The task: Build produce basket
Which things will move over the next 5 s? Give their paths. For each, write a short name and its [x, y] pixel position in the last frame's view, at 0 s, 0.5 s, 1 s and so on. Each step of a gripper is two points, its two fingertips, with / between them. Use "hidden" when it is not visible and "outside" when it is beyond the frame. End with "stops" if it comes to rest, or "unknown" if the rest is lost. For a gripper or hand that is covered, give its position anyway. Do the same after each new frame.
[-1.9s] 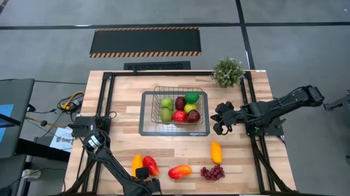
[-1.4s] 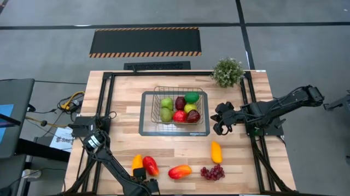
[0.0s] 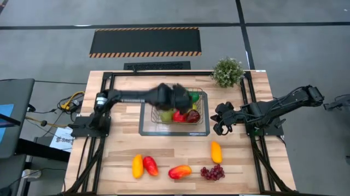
pink peach: hidden [176, 95] [176, 98] [175, 101] [173, 105] hidden [173, 105] stops
robot's left gripper: [172, 93]/[181, 100] [172, 87]/[182, 91] [173, 90]/[182, 93] [172, 89]/[183, 94] [175, 88]/[186, 93] [186, 112]/[194, 122] [181, 146]/[187, 159] [179, 157]/[185, 170] [179, 159]/[185, 172] [180, 161]/[185, 174] [175, 161]/[180, 174]
robot's right gripper: [211, 118]/[211, 118] [211, 118]/[211, 118] [211, 118]/[211, 118] [211, 118]/[211, 118] [211, 118]/[211, 118] [216, 128]/[216, 128] [224, 141]/[224, 141] stops

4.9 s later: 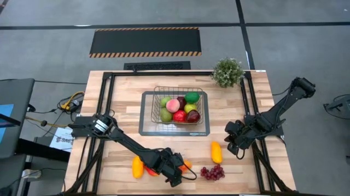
red-orange pepper: [181, 168] [182, 166] [182, 157] [173, 126] [166, 101] [164, 101] [162, 101] stops
robot's left gripper: [177, 162]/[181, 175] [174, 160]/[178, 170] [174, 156]/[180, 164] [168, 121]/[178, 124] [157, 105]/[167, 105] [155, 102]/[165, 102] [155, 103]/[167, 102] [160, 108]/[172, 111] [156, 139]/[167, 147] [139, 166]/[153, 166] [146, 172]/[159, 171]

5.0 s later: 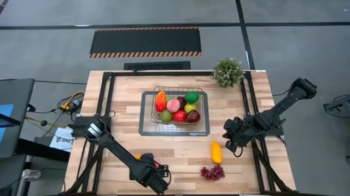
red pepper: [152, 166] [153, 163] [164, 145] [174, 127] [175, 115] [169, 114] [167, 115] stops
robot's left gripper: [146, 172]/[159, 171] [149, 165]/[159, 164] [151, 164]/[159, 164] [164, 140]/[172, 141] [172, 107]/[177, 114] [165, 110]/[167, 117] [165, 110]/[166, 119] [164, 111]/[167, 123] [154, 140]/[162, 150] [135, 163]/[146, 169] [132, 166]/[144, 169]

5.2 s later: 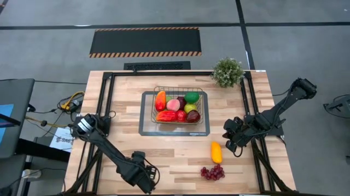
yellow pepper: hidden [142, 164] [161, 137] [181, 111] [185, 105] [184, 107] stops
yellow pepper: [216, 152] [216, 152] [216, 152] [216, 152] [216, 152] [216, 152] [216, 152] [216, 152] [211, 151] [192, 149] [192, 149]
robot's left gripper: [134, 168]/[145, 170] [135, 166]/[144, 168] [154, 155]/[160, 158] [178, 111]/[184, 113] [179, 105]/[187, 107] [182, 108]/[192, 110] [196, 110]/[206, 115] [205, 137]/[214, 142] [180, 151]/[190, 157] [173, 151]/[183, 158] [186, 143]/[195, 150]
robot's right gripper: [223, 137]/[223, 137] [223, 137]/[223, 137] [223, 137]/[223, 137] [223, 137]/[223, 137] [223, 136]/[223, 136] [222, 136]/[223, 136] [225, 139]/[225, 139] [233, 147]/[234, 146] [220, 155]/[220, 154] [195, 152]/[195, 152] [215, 151]/[215, 150]

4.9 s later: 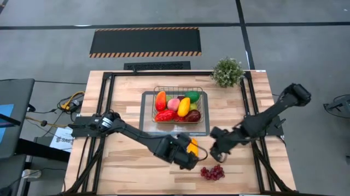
yellow pepper: [192, 149] [192, 149] [192, 149] [192, 149] [194, 150] [194, 150] [194, 143] [193, 130] hidden [175, 91] [174, 93]
robot's left gripper: [182, 146]/[191, 153] [187, 136]/[198, 141] [191, 139]/[201, 143] [189, 143]/[200, 147] [189, 149]/[198, 154] [188, 151]/[194, 154] [193, 152]/[199, 156] [181, 111]/[187, 118] [172, 85]/[175, 92] [172, 89]/[172, 96] [169, 88]/[170, 95]
robot's right gripper: [208, 151]/[208, 150] [229, 149]/[229, 149] stops

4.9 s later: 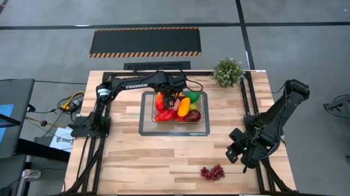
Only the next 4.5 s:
bunch of red grapes: [213, 173] [213, 173] [213, 173] [211, 172] [204, 166] [196, 161] [190, 157] stops
robot's left gripper: [167, 89]/[168, 96] [168, 87]/[169, 97] [174, 94]/[178, 103] [192, 131]/[194, 143] [190, 148]/[193, 160] [187, 153]/[190, 166] [181, 147]/[186, 158] [184, 148]/[190, 160] [186, 152]/[192, 164] [183, 155]/[189, 166]
robot's right gripper: [228, 149]/[228, 148] [228, 149]/[228, 148] [227, 150]/[228, 149] [227, 165]/[227, 165] [224, 181]/[224, 181] [205, 167]/[205, 167] [199, 160]/[200, 160] [212, 163]/[213, 163] stops

